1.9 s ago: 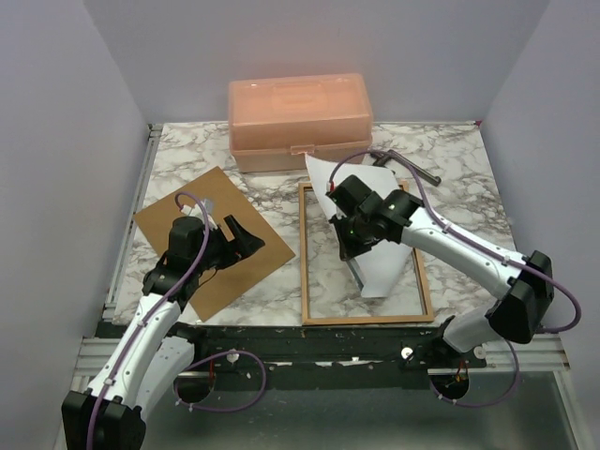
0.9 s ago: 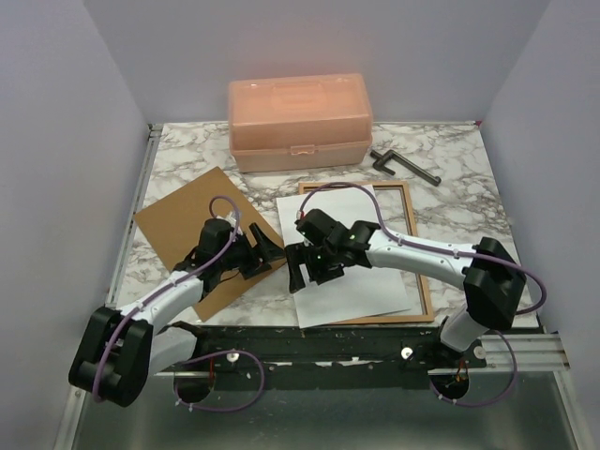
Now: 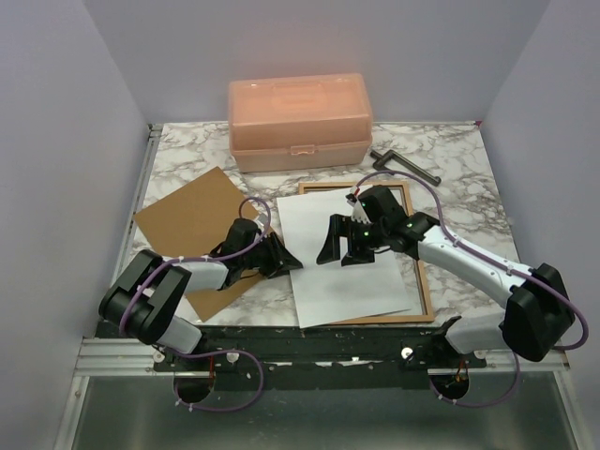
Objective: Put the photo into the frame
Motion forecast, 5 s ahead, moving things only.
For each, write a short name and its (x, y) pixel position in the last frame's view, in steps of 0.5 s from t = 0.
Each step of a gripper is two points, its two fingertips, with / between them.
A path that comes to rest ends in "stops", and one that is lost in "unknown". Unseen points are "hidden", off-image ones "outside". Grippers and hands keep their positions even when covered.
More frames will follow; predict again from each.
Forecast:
white photo sheet: (343, 254) (347, 253) (351, 252) (354, 251) (361, 251) (368, 251) stops
robot's left gripper: (296, 267)/(302, 263) (299, 261)/(299, 261) (299, 253)/(299, 253) (309, 253)/(309, 253) (319, 255)/(320, 255) (326, 253)/(326, 253) (319, 258)/(329, 255) (309, 258)/(329, 255) (278, 242)/(306, 239) (244, 246)/(275, 239) (224, 246)/(253, 235)
robot's right gripper: (319, 260)/(342, 262) (320, 259)/(343, 261) (318, 243)/(343, 245) (318, 238)/(344, 240) (323, 237)/(349, 239) (324, 236)/(350, 238) (324, 236)/(350, 238) (324, 236)/(350, 238) (323, 236)/(349, 238) (320, 239)/(346, 242) (314, 246)/(339, 249)

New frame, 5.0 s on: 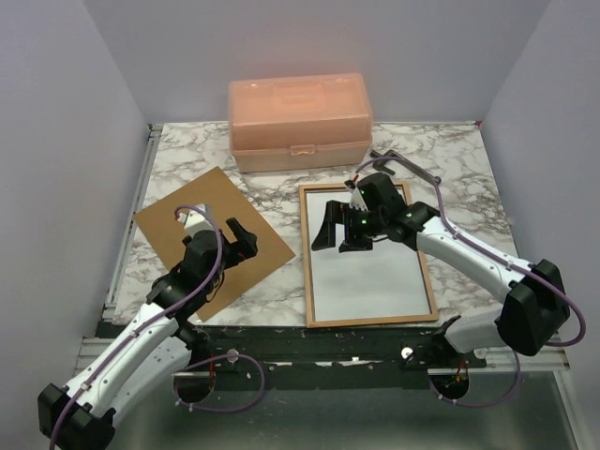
white photo sheet: (367, 255) (367, 255) (367, 255) (367, 255) (368, 255) (369, 255) (370, 255) (377, 252) (389, 248) stops
wooden picture frame: (367, 254) (367, 254) (367, 254) (367, 254) (368, 254) (369, 254) (370, 254) (377, 251) (389, 247) stops
brown backing board: (214, 241) (214, 241) (214, 241) (214, 241) (214, 241) (213, 242) (216, 242) (237, 232) (246, 232) stops
robot's left gripper: (224, 246)/(254, 235) (207, 255)/(235, 239) (186, 274)/(211, 251) (174, 290)/(196, 263) (172, 295)/(192, 268) (174, 295)/(196, 269) (179, 286)/(202, 263) (211, 276)/(232, 255) (220, 283)/(242, 261) (215, 283)/(235, 259) (218, 276)/(238, 253)
robot's right gripper: (314, 246)/(339, 249) (298, 251)/(323, 254) (274, 241)/(301, 241) (273, 231)/(301, 229) (268, 234)/(295, 232) (261, 241)/(287, 240) (259, 250)/(283, 253) (262, 250)/(285, 253) (278, 246)/(305, 246) (287, 214)/(313, 214) (283, 223)/(308, 222)

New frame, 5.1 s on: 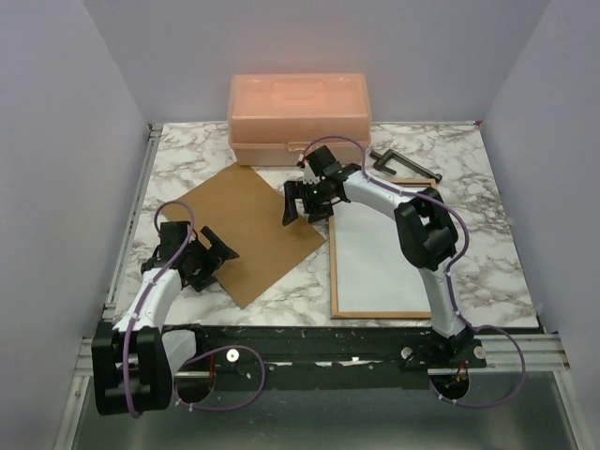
brown backing board: (243, 233) (252, 243) (276, 256) (301, 265) (303, 264) (305, 258) (311, 232) (329, 217) (343, 207) (338, 216) (337, 218)
robot's left gripper: (218, 276)/(237, 254) (219, 295)/(240, 273) (229, 296)/(253, 278) (243, 291)/(268, 275) (244, 290)/(269, 274) (250, 287)/(274, 271) (253, 286)/(276, 271) (243, 247)/(268, 235) (241, 208)/(268, 195) (246, 233)/(275, 220) (246, 233)/(275, 220)
robot's right gripper: (283, 225)/(307, 224) (293, 247)/(317, 248) (310, 261)/(334, 262) (339, 296)/(367, 296) (343, 270)/(365, 276) (346, 266)/(353, 270) (344, 243)/(344, 243) (361, 214)/(361, 214) (370, 209)/(371, 209) (358, 217)/(359, 217) (356, 217)/(357, 217)

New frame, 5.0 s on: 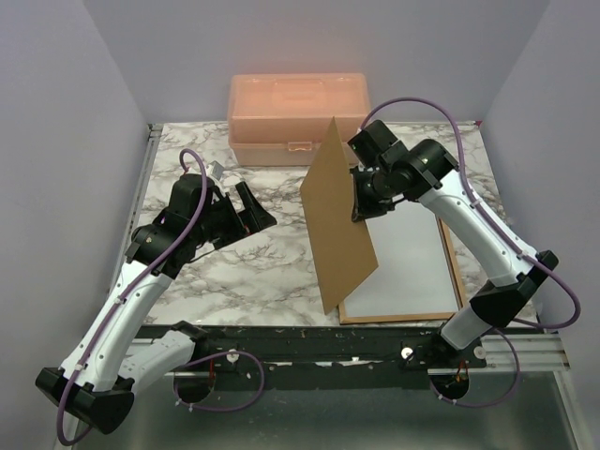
brown backing board: (337, 218) (346, 217) (351, 216) (350, 215) (337, 213) (321, 212) (297, 222) (293, 224) (289, 221) (288, 201) (291, 184)
robot's left gripper: (246, 233)/(275, 220) (246, 233)/(275, 220) (246, 235)/(275, 222) (249, 236)/(278, 224) (262, 233)/(287, 222) (273, 222)/(293, 213) (276, 223)/(294, 215) (273, 232)/(280, 229) (263, 232)/(263, 232) (246, 228)/(246, 228) (249, 220)/(250, 220)
robot's right gripper: (356, 217)/(357, 217) (361, 215)/(362, 215) (369, 214)/(370, 214) (345, 212)/(370, 209) (318, 208)/(345, 204) (300, 215)/(324, 212) (302, 217)/(325, 214) (304, 219)/(328, 216) (310, 223)/(339, 222) (339, 213)/(364, 219) (357, 200)/(366, 208)

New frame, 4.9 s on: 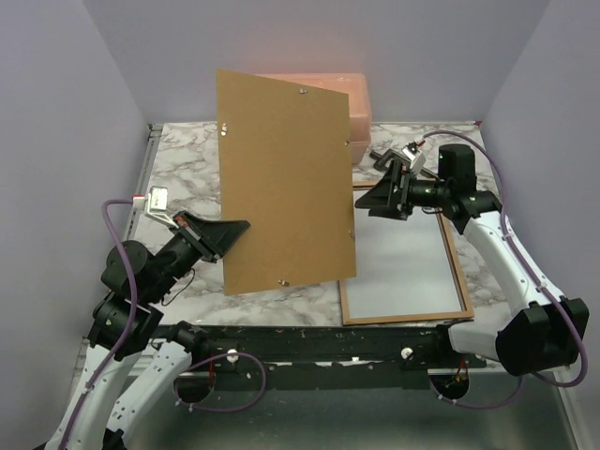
white photo sheet: (398, 253) (398, 253) (398, 253) (398, 253) (398, 253) (398, 253) (398, 253) (398, 253) (398, 253) (393, 252) (370, 253)
wooden picture frame: (398, 252) (398, 252) (398, 252) (398, 252) (398, 252) (398, 252) (398, 252) (398, 252) (398, 252) (393, 251) (370, 252)
brown backing board: (287, 185) (309, 182) (316, 182) (318, 189) (321, 183) (350, 164) (401, 147) (444, 142) (453, 143) (455, 144) (429, 162)
robot's left gripper: (246, 220)/(247, 220) (259, 218)/(260, 218) (260, 217)/(261, 217) (258, 217)/(259, 216) (246, 219)/(256, 210) (239, 226)/(259, 212) (266, 243)/(289, 229) (309, 252)/(337, 244) (323, 261)/(348, 261) (330, 264)/(337, 265) (307, 264)/(312, 264)
robot's right gripper: (357, 203)/(369, 212) (360, 196)/(361, 199) (366, 192)/(364, 193) (366, 192)/(366, 192) (367, 190)/(366, 191) (378, 165)/(379, 165) (418, 159)/(419, 159) (445, 161)/(446, 162) (453, 162)/(454, 162) (453, 163)/(455, 164) (438, 171)/(439, 171)

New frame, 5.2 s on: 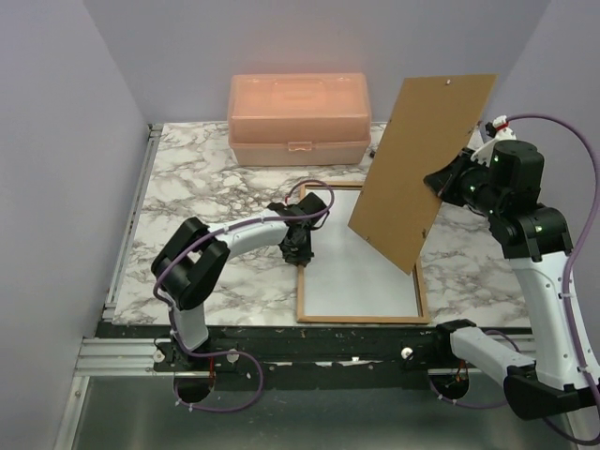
white photo sheet: (361, 253) (347, 253) (336, 253) stops
wooden picture frame: (361, 252) (347, 252) (336, 252) stops
brown backing board: (419, 169) (402, 177) (386, 185) (375, 191) (362, 200) (349, 215) (342, 234) (340, 244) stops
robot's left gripper: (297, 264)/(302, 264) (277, 266)/(281, 266) (276, 266)/(280, 266) (270, 269)/(283, 269) (259, 262)/(284, 261) (254, 264)/(272, 260) (258, 266)/(272, 262) (261, 268)/(275, 264) (266, 268)/(275, 265) stops
robot's right gripper: (429, 177)/(430, 178) (411, 186)/(412, 187) (405, 189)/(406, 189) (397, 193)/(398, 193) (388, 198)/(389, 199) (375, 208)/(376, 209) (368, 223)/(368, 224) (364, 230)/(365, 231) stops

